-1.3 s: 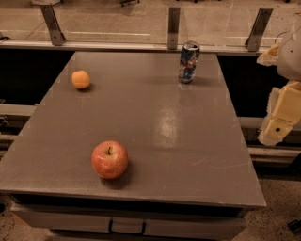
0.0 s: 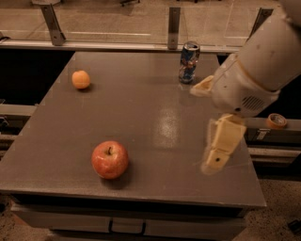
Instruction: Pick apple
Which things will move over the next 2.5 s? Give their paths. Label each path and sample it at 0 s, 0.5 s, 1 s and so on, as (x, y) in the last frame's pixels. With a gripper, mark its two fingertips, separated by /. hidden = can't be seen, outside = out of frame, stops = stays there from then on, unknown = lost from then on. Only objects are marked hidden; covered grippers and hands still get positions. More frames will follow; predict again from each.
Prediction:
red apple: (110, 160) (110, 160) (110, 160) (110, 160) (108, 156) (106, 151)
robot gripper: (208, 171)/(191, 91) (172, 187)/(156, 106) (135, 203)/(120, 121) (121, 197)/(112, 129) (109, 185)/(106, 134) (103, 174)/(103, 136)

